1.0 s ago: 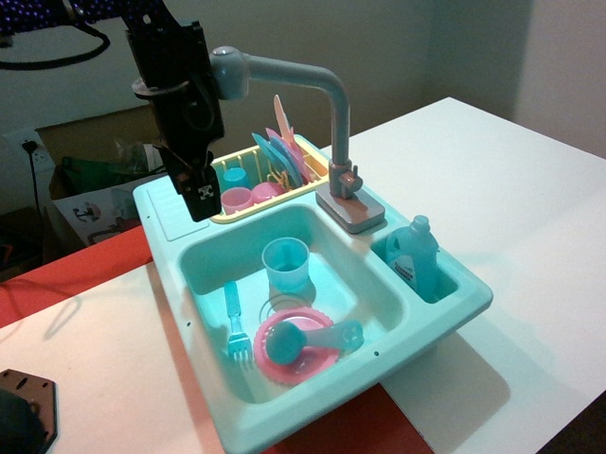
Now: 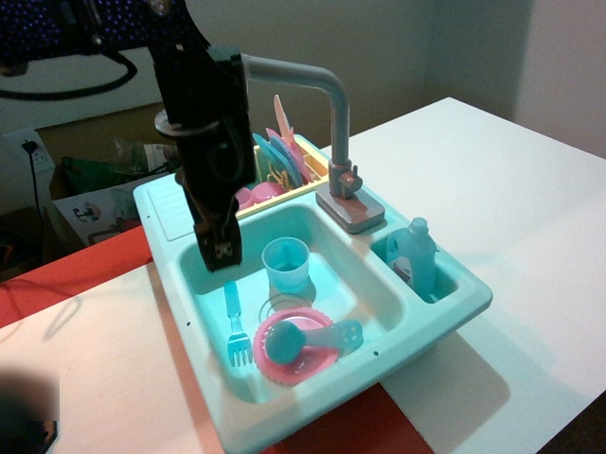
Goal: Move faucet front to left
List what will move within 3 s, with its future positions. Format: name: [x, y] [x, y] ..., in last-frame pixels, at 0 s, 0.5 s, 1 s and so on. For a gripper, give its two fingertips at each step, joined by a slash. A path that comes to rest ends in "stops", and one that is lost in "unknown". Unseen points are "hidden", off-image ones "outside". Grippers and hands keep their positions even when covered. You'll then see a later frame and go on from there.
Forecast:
black robot gripper: [225, 268]/[199, 233] [248, 273]/[220, 236] [288, 237]/[258, 204] [267, 223]/[239, 194] [247, 209]/[220, 184] [209, 173]/[180, 153] [173, 118]/[142, 108]

